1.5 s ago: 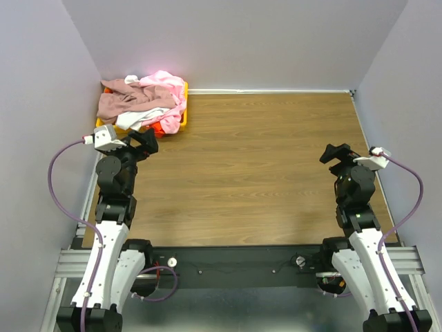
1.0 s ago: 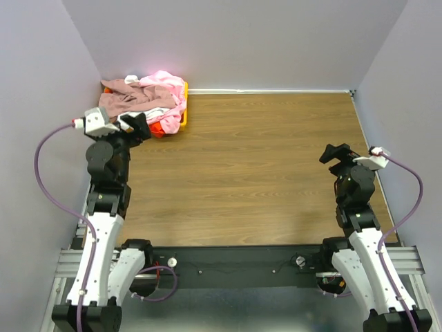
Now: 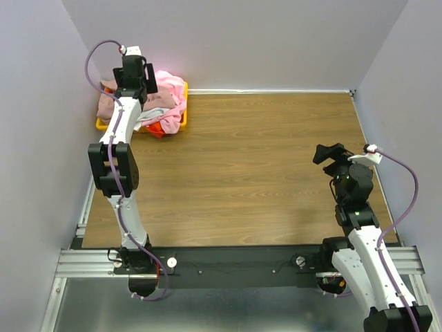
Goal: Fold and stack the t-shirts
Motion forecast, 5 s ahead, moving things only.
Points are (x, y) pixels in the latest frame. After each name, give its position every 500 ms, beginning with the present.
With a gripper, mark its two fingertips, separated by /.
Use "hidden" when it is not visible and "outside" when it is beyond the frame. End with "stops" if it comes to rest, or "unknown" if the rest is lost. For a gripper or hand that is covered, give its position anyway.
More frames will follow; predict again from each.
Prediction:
dusty pink printed t-shirt: (133, 99) (133, 99) (133, 99) (131, 97) (124, 83) (167, 100) (229, 187) (237, 223) stops
robot's left gripper: (126, 89)/(147, 85) (122, 108)/(142, 103) (133, 107)/(137, 106) (131, 94)/(131, 94) (105, 40)/(105, 40) (120, 13)/(120, 13) (213, 108)/(233, 111) (206, 163)/(222, 165) (215, 210)/(230, 213) (210, 222)/(226, 224) (216, 226)/(231, 229)
robot's right gripper: (320, 145)/(340, 156) (318, 145)/(338, 156) (318, 146)/(337, 157) (318, 146)/(337, 157) (318, 146)/(337, 157) (318, 146)/(338, 158) (316, 151)/(335, 162) (291, 161)/(307, 168) (261, 179)/(278, 182) (252, 184)/(269, 185) (244, 188)/(261, 187)

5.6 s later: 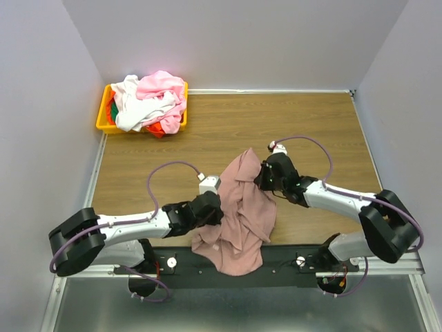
dusty pink printed t-shirt: (239, 216) (239, 171) (251, 178) (253, 176) (253, 176) (253, 176) (253, 176) (253, 176) (253, 176) (254, 176) (247, 174)
robot's left gripper: (223, 214)/(223, 214) (204, 153)/(204, 153) (193, 149)/(210, 149) (194, 179)/(206, 179) (201, 190)/(212, 190) (201, 195)/(212, 194) (203, 193)/(213, 192) (207, 187)/(207, 187) (204, 175)/(204, 175) (202, 168)/(202, 168) (191, 156)/(191, 156)
robot's right gripper: (256, 180)/(256, 180) (281, 152)/(281, 152) (292, 157)/(306, 160) (285, 160)/(308, 164) (282, 161)/(304, 165) (282, 159)/(304, 164) (281, 160)/(303, 164) (280, 160)/(303, 164) (276, 164)/(298, 167) (276, 169)/(291, 169) (285, 162)/(285, 162)

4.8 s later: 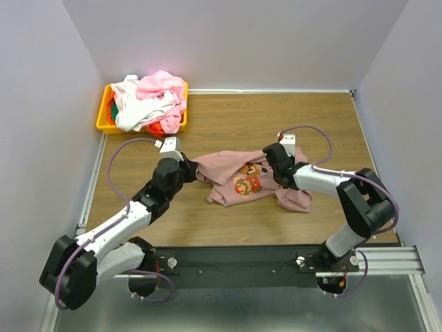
dusty pink printed t-shirt: (254, 176) (235, 171) (231, 175) (231, 176) (231, 176) (231, 176) (231, 176) (232, 176) (232, 176) (232, 176) (238, 160)
robot's left gripper: (196, 163)/(196, 163) (171, 137)/(171, 137) (163, 141)/(163, 141) (167, 143)/(167, 143) (168, 144)/(168, 144) (168, 144)/(168, 144) (169, 145)/(169, 145) (169, 145)/(169, 145) (169, 145)/(169, 145) (169, 145)/(169, 145) (170, 119)/(170, 119)
robot's right gripper: (284, 168)/(286, 169) (292, 142)/(292, 142) (308, 146)/(324, 151) (292, 165)/(308, 169) (294, 167)/(307, 171) (293, 161)/(305, 164) (293, 161)/(304, 164) (296, 161)/(300, 162) (297, 159)/(303, 160) (300, 164)/(300, 164) (312, 120)/(312, 120)

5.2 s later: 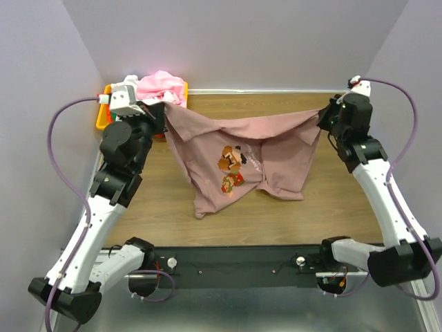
dusty pink printed t-shirt: (240, 154) (231, 133) (243, 151) (243, 138) (236, 116) (241, 162) (265, 174) (284, 173) (291, 173) stops
robot's left gripper: (161, 103)/(161, 103) (90, 98)/(90, 98) (149, 51)/(149, 51) (174, 50)/(174, 50) (100, 73)/(100, 73) (77, 70)/(77, 70) (214, 33)/(236, 34) (227, 90)/(249, 93) (241, 141)/(261, 144) (240, 152)/(259, 155) (231, 153)/(250, 155)
robot's right gripper: (321, 111)/(321, 111) (388, 87)/(388, 87) (363, 75)/(363, 75) (360, 77)/(360, 77) (403, 75)/(403, 75) (433, 70)/(433, 70) (341, 86)/(360, 92) (330, 100)/(356, 110) (305, 138)/(327, 147) (292, 153)/(313, 161) (285, 157)/(303, 164)

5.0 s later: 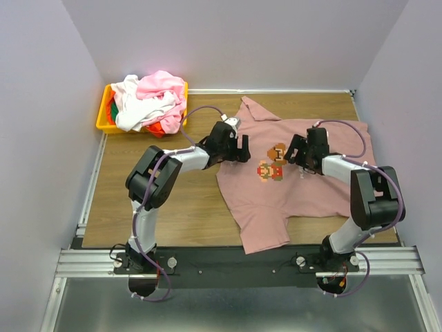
dusty pink printed t-shirt: (291, 172) (282, 168) (276, 167) (276, 167) (275, 165) (271, 158) (268, 153) (267, 151) (268, 148) (268, 144) (268, 142)
robot's left gripper: (231, 153)/(250, 155) (222, 148)/(240, 149) (216, 130)/(235, 130) (224, 151)/(244, 154) (223, 157)/(241, 159) (217, 143)/(236, 144) (212, 131)/(231, 131) (210, 151)/(230, 152) (212, 154)/(232, 155) (210, 139)/(229, 140) (205, 139)/(226, 141)
robot's right gripper: (285, 157)/(303, 164) (269, 154)/(287, 160) (262, 155)/(281, 161) (281, 153)/(302, 160) (286, 157)/(306, 165) (280, 145)/(300, 152) (274, 142)/(293, 148) (279, 158)/(298, 164) (278, 167)/(298, 173) (274, 155)/(294, 161) (277, 153)/(297, 159)

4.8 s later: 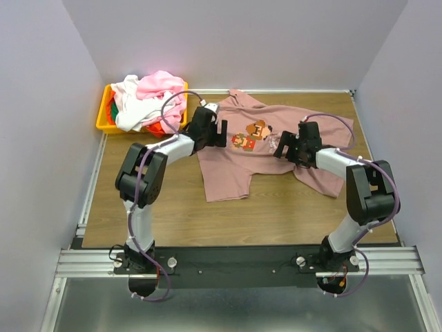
robot's left gripper: (206, 139)/(226, 140) (196, 175)/(216, 176) (194, 193)/(210, 192) (201, 199)/(214, 199) (210, 197)/(214, 197) (213, 181)/(213, 181) (188, 147)/(188, 147) (175, 139)/(175, 139) stops
robot's right gripper: (275, 154)/(294, 160) (283, 157)/(303, 164) (286, 160)/(306, 168) (287, 160)/(307, 168) (287, 161)/(307, 168) (289, 158)/(310, 166) (302, 169)/(323, 179) (299, 178)/(320, 190) (302, 184)/(319, 194) (309, 190)/(312, 192) (316, 194)/(316, 194)

